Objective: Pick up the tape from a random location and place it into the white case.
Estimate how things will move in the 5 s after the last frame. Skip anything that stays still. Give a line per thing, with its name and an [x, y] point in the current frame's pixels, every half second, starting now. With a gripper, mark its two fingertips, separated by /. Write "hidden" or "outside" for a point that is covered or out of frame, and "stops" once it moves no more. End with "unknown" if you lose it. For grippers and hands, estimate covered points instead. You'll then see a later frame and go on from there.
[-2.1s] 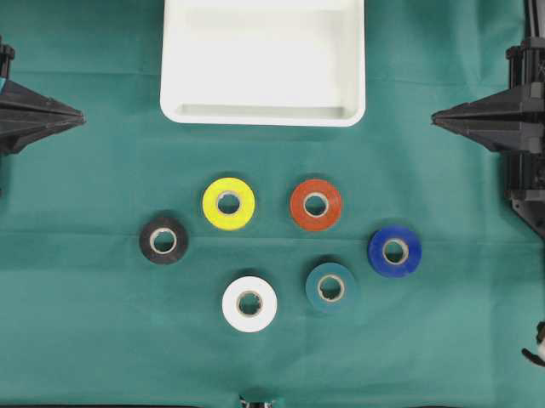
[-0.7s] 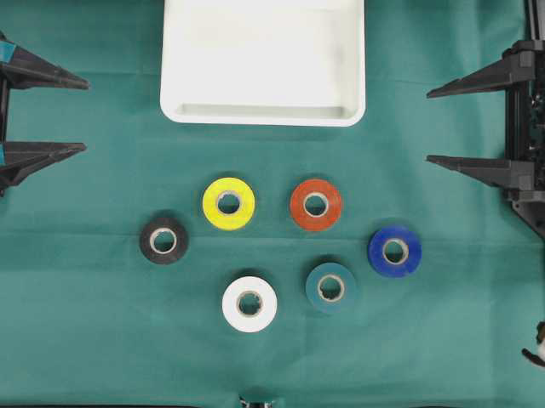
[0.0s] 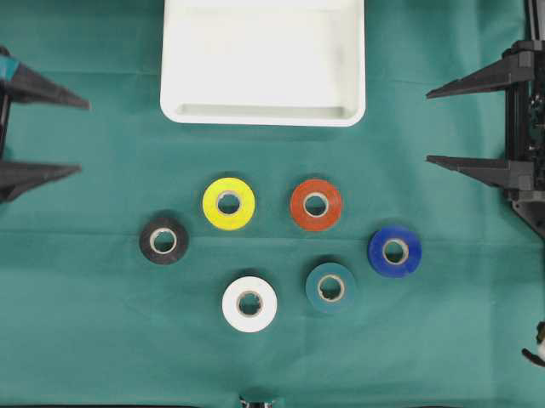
robot's left gripper: [93, 102]/[81, 180] [85, 168]/[55, 245] [90, 170]/[60, 246] [144, 187]/[116, 264] [238, 217]/[214, 294] [278, 230]/[254, 307] [275, 232]/[252, 307] [268, 237]/[247, 308] stops

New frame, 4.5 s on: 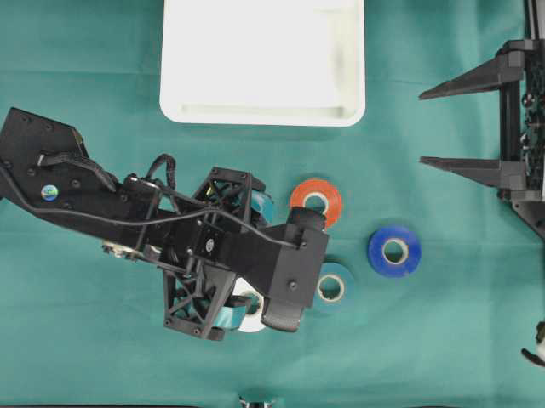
robot's left gripper: [265, 236]/[244, 307] [265, 237]/[245, 306] [259, 241]/[241, 302] [262, 251]/[244, 308] [262, 256]/[245, 310] [262, 255]/[246, 308] [254, 275]/[249, 289] [252, 275]/[248, 288] [250, 274]/[245, 287] [257, 275]/[252, 291] [255, 275]/[249, 292]
robot's right gripper: [428, 166]/[424, 91] [427, 167]/[423, 92] [425, 168]/[422, 93] [421, 169]/[418, 95] [416, 170]/[412, 98] stops

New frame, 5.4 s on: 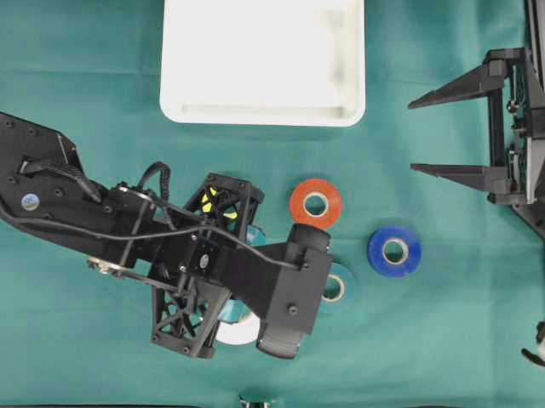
white tape roll: [236, 309] [236, 309] [236, 309] [244, 287] [265, 187] [272, 115] [272, 61] [271, 53] [260, 58] [258, 62] [254, 68]
robot's left gripper: [251, 273]/[245, 291] [251, 273]/[244, 291] [251, 272]/[245, 291] [258, 252]/[253, 271] [269, 156]/[268, 174] [279, 50]/[281, 68] [274, 19]/[277, 36] [272, 21]/[275, 38] [260, 29]/[263, 44] [258, 37]/[261, 51] [254, 45]/[257, 58]

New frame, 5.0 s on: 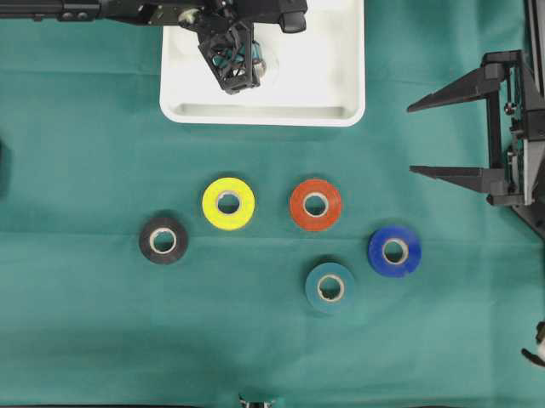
robot's left gripper: [254, 45]/[257, 58] [257, 21]/[267, 70] [258, 0]/[270, 56] outside/[258, 20] outside/[250, 10] outside/[253, 37] [257, 64]/[253, 137] [220, 60]/[217, 133] [119, 49]/[119, 126] [88, 78]/[89, 147] [87, 84]/[88, 151]

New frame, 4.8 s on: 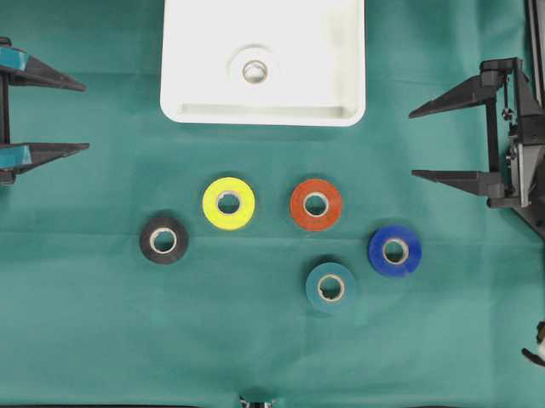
robot's right gripper: [417, 178]/[413, 110] [417, 184]/[412, 118] [438, 250]/[417, 184] [440, 257]/[417, 191] [440, 257]/[417, 192] [408, 272]/[385, 207] [353, 293]/[330, 228] [334, 303]/[312, 238] [336, 299]/[318, 236] [341, 294]/[328, 233] [344, 294]/[331, 234]

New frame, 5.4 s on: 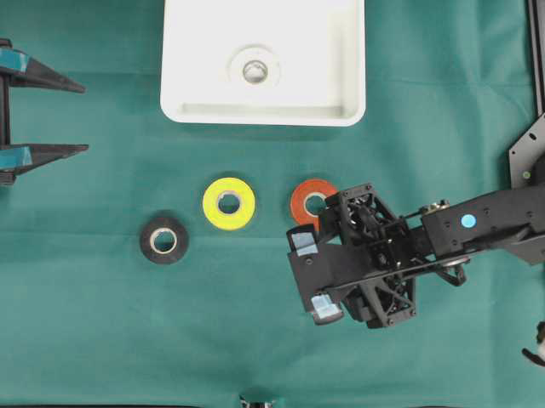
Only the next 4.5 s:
robot's right gripper: [341, 297]/[328, 237] [327, 302]/[314, 244] [327, 297]/[317, 247] [328, 296]/[318, 247] [326, 295]/[316, 249] [323, 281]/[320, 263] [323, 281]/[320, 262] [323, 281]/[320, 263] [325, 281]/[321, 261] [335, 267]/[332, 243]

